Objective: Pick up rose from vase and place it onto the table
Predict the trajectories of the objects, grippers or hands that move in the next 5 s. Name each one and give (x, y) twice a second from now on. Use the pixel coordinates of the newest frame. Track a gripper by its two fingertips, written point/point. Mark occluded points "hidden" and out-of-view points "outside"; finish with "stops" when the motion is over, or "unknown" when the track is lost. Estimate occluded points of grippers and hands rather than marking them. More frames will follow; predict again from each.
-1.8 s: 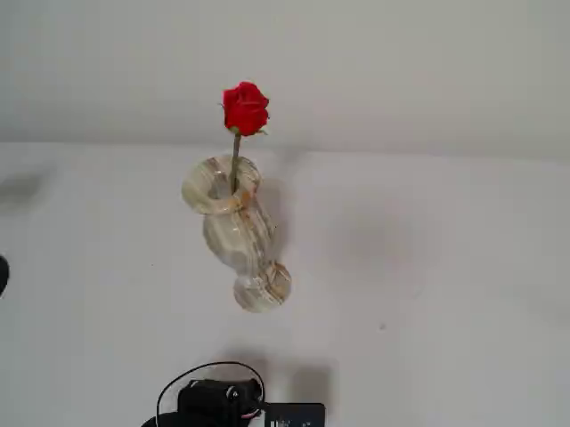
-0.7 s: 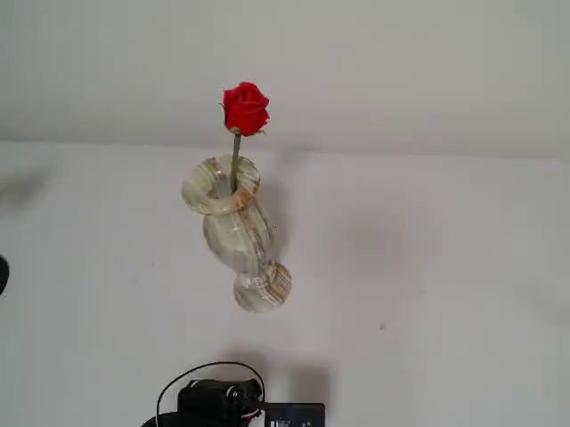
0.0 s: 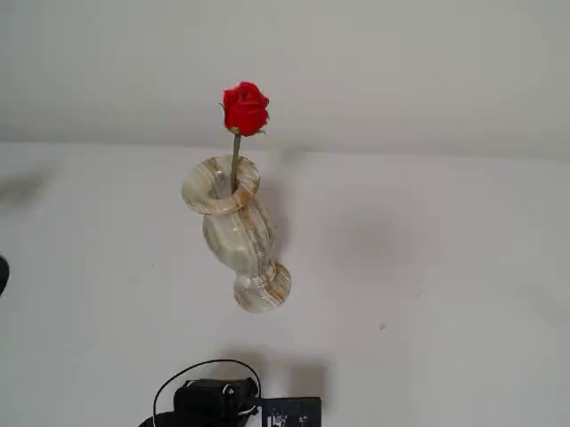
red rose with green stem: (239, 147) (239, 147) (239, 147) (239, 147) (248, 153) (268, 137) (294, 109) (322, 215) (350, 321) (363, 327) (370, 340)
black robot gripper: outside (208, 381)/(217, 386) (215, 266)/(244, 275) (223, 151)/(271, 165) (251, 142)/(273, 147) (260, 105)/(277, 104) (256, 50)/(281, 44) (306, 164)/(326, 162) (355, 278)/(370, 281) (365, 288)/(381, 293) (374, 304)/(388, 307)

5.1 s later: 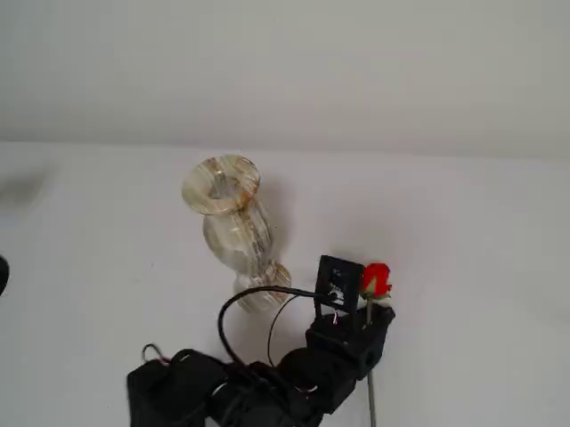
red rose with green stem: (371, 343) (369, 342) (367, 339) (379, 336) (372, 333) (369, 316) (363, 299) (339, 306) (339, 311) stops
black robot gripper: (376, 308)/(390, 311) (368, 302)/(396, 310) (361, 296)/(407, 308) (372, 291)/(411, 299) (359, 277)/(413, 292) (349, 247)/(417, 268) (340, 226)/(418, 244) (327, 249)/(397, 255) (361, 235)/(386, 249) (249, 317)/(256, 326) (205, 378)/(210, 386)

